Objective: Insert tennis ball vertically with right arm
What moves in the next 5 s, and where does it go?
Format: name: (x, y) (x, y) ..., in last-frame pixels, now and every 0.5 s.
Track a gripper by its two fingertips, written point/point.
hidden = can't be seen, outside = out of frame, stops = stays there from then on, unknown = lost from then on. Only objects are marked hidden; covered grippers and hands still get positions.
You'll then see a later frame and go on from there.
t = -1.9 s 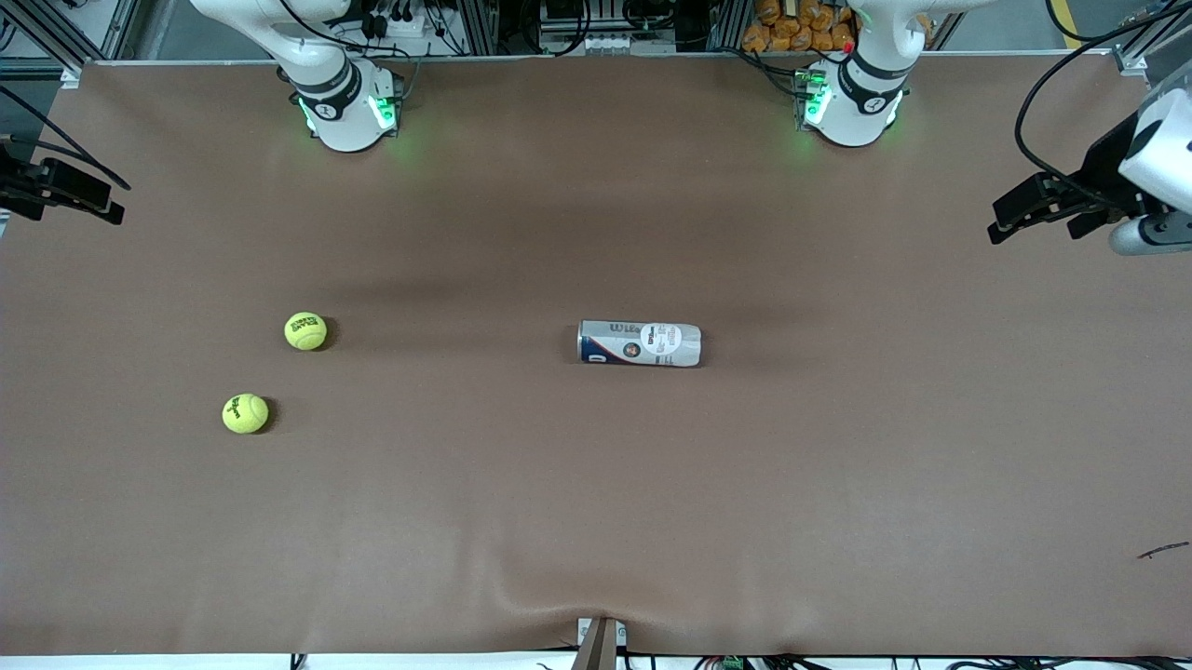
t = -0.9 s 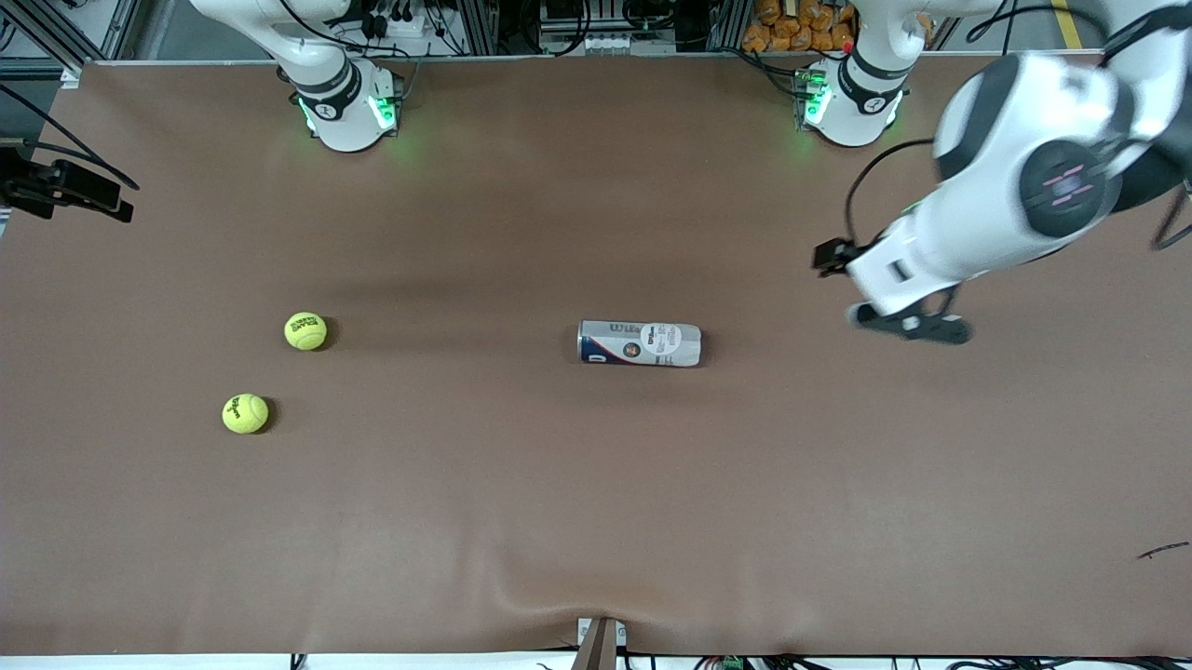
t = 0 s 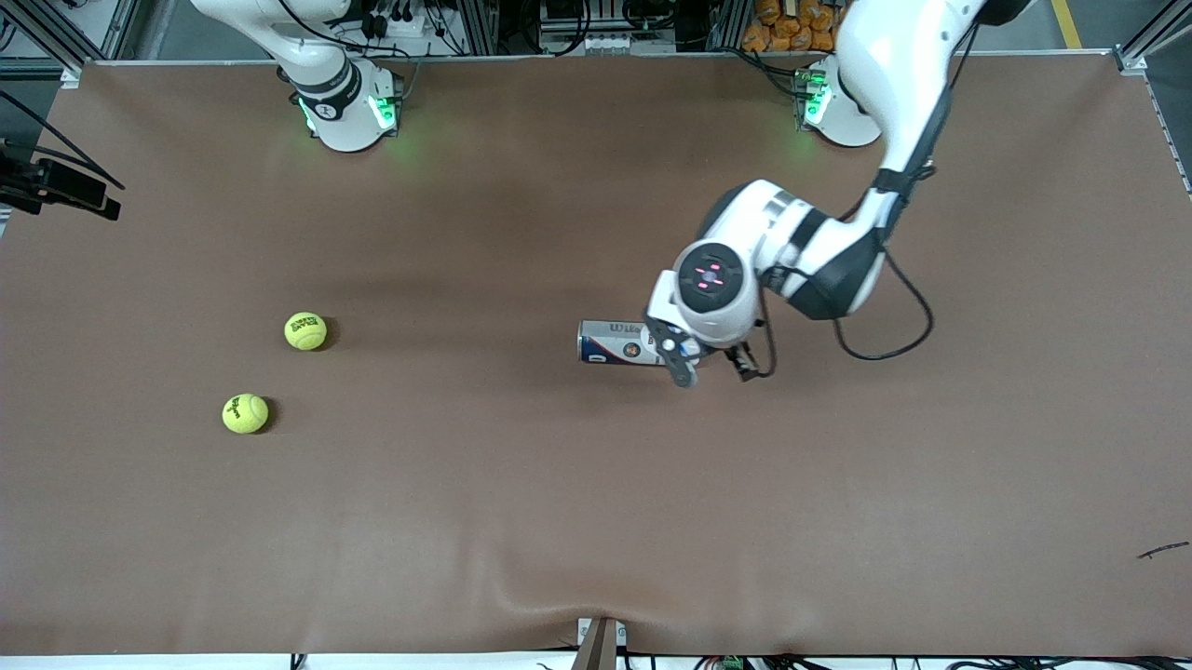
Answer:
tennis ball can: (639, 344) (639, 344) (639, 344) (639, 344) (639, 344) (639, 344) (637, 343) (633, 350) (614, 361) (596, 369) (576, 374)
yellow tennis ball: (305, 331) (305, 331) (305, 331) (305, 331) (305, 331) (305, 331) (305, 331) (307, 330) (304, 328) (280, 324) (238, 315)
robot's left gripper: (717, 313)/(744, 361) (668, 304)/(676, 352) (660, 315)/(663, 362) (652, 314)/(653, 360) (651, 312)/(651, 357) (656, 315)/(656, 359) (655, 324)/(655, 357) (646, 331)/(647, 365) (630, 347)/(634, 383) (610, 356)/(612, 393) (589, 361)/(591, 399)
robot's right gripper: (44, 208)/(116, 213) (51, 209)/(122, 213) (84, 226)/(151, 231) (142, 251)/(201, 255) (214, 293)/(270, 293) (255, 320)/(304, 309) (278, 340)/(324, 329) (283, 335)/(328, 324) (291, 334)/(323, 326) (266, 329)/(301, 320) (224, 319)/(262, 310)

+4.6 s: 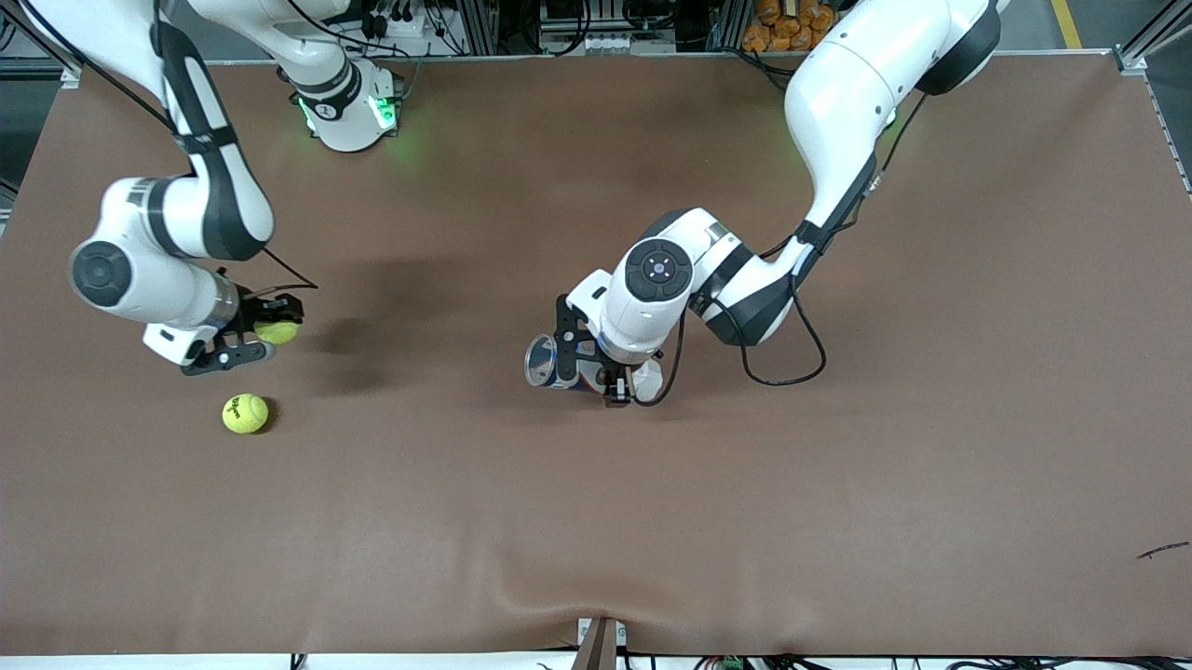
tennis ball can: (594, 370) (574, 374) (557, 372) (552, 371) (548, 369) (558, 377) (578, 385) (589, 383) (559, 356) (536, 344) (529, 335)
yellow tennis ball: (276, 324) (237, 314) (239, 303) (280, 296) (320, 288) (308, 292) (272, 306) (251, 321) (272, 321) (400, 286) (474, 281)
robot's left gripper: (608, 357)/(610, 394) (587, 363)/(590, 401) (569, 364)/(573, 403) (548, 350)/(555, 389) (541, 344)/(550, 383) (557, 359)/(567, 399) (579, 368)/(586, 409) (580, 366)/(581, 407) (543, 342)/(544, 381) (531, 338)/(533, 374) (528, 329)/(531, 362)
robot's right gripper: (261, 327)/(296, 318) (222, 318)/(260, 309) (226, 303)/(265, 302) (279, 298)/(318, 298) (320, 284)/(361, 290) (308, 286)/(347, 300) (271, 292)/(307, 310) (242, 314)/(274, 336) (260, 314)/(294, 334) (392, 276)/(429, 298) (464, 273)/(499, 298)

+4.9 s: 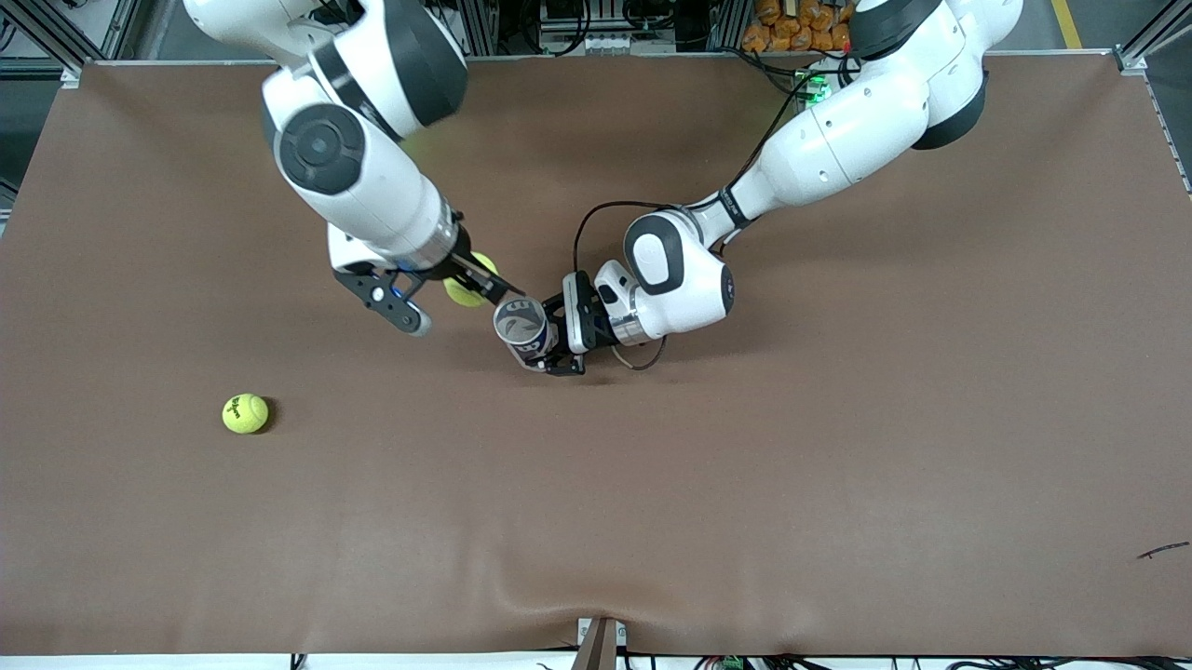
yellow tennis ball: (471, 279) (500, 298) (515, 308) (524, 312) stops
yellow tennis ball: (246, 413) (246, 413) (246, 413) (246, 413) (246, 413) (246, 413) (246, 413) (246, 413) (246, 413) (259, 408) (301, 392)
robot's right gripper: (459, 268)/(494, 292) (491, 285)/(523, 310) (506, 294)/(537, 319) (514, 291)/(546, 317) (493, 292)/(536, 329) (334, 340)/(373, 384) (194, 390)/(232, 427) (194, 414)/(229, 446) (224, 398)/(259, 428) (230, 400)/(258, 423) (254, 395)/(280, 419)

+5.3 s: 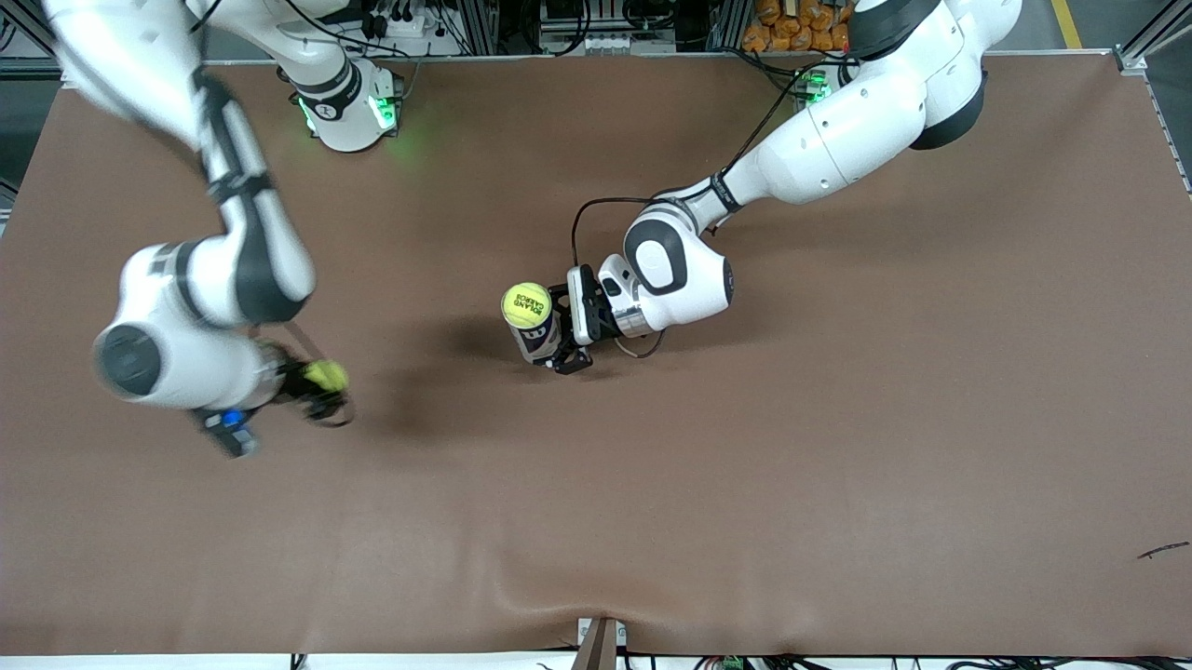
yellow tennis ball: (527, 307) (527, 307) (527, 308) (529, 316) (535, 333) (537, 340) stops
yellow tennis ball: (322, 383) (472, 307) (520, 278) (521, 295) (527, 307) (530, 317) (532, 323) stops
robot's left gripper: (533, 315)/(538, 362) (533, 315)/(538, 362) (533, 316)/(538, 362) (533, 316)/(538, 362) (533, 316)/(538, 362) (533, 316)/(538, 362) (533, 315)/(538, 362) (535, 316)/(541, 364) (555, 314)/(562, 362) (574, 307)/(581, 355) (589, 314)/(595, 362)
robot's right gripper: (316, 368)/(342, 395) (468, 287)/(495, 317) (512, 256)/(537, 288) (514, 282)/(537, 314) (516, 290)/(539, 322) (511, 281)/(543, 326) (507, 282)/(538, 327) (407, 281)/(451, 322) (317, 304)/(372, 331) (206, 302)/(266, 316) (152, 266)/(216, 274)

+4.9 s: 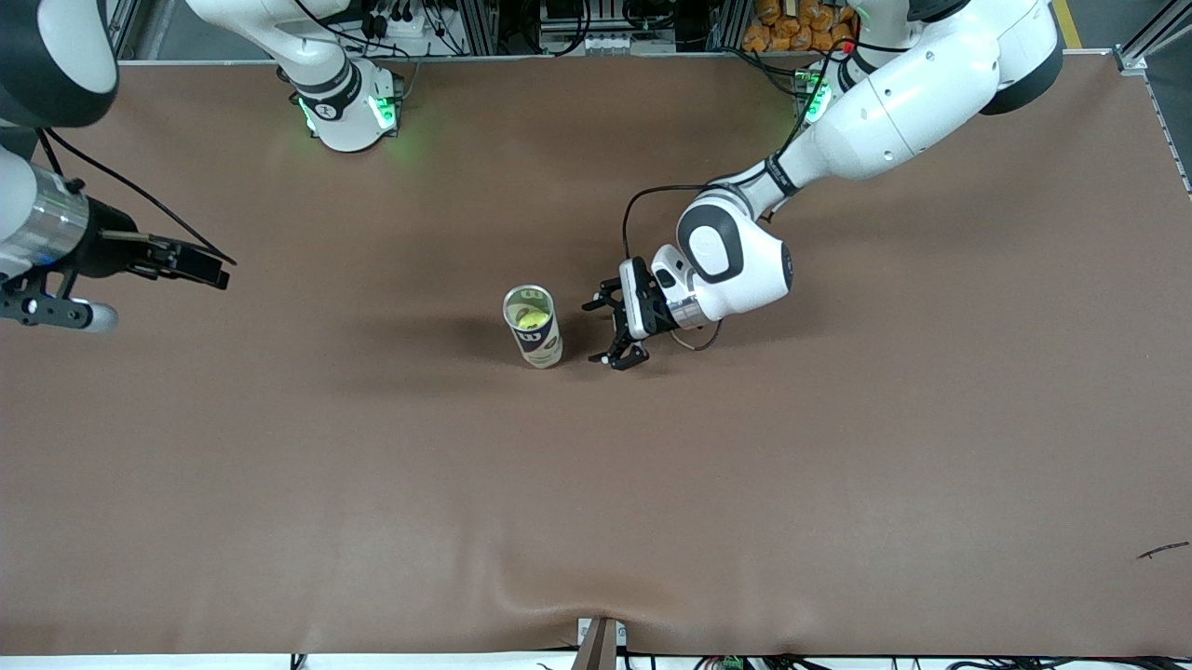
robot's left gripper: (586, 311)/(593, 359) (614, 324)/(614, 374) (665, 333)/(660, 386) (708, 322)/(708, 376) (750, 299)/(772, 349) (815, 297)/(858, 335) (858, 293)/(914, 319) (921, 275)/(990, 282) (1024, 251)/(1100, 242) (1035, 224)/(1109, 211) (1032, 228)/(1106, 216)
robot's right gripper: (161, 273)/(225, 282) (106, 240)/(175, 238) (71, 216)/(147, 213) (39, 216)/(116, 216) (48, 228)/(121, 234) (50, 230)/(123, 236) (78, 234)/(151, 238) (78, 235)/(151, 239) (78, 235)/(150, 239) (85, 247)/(156, 252) (83, 247)/(154, 252)

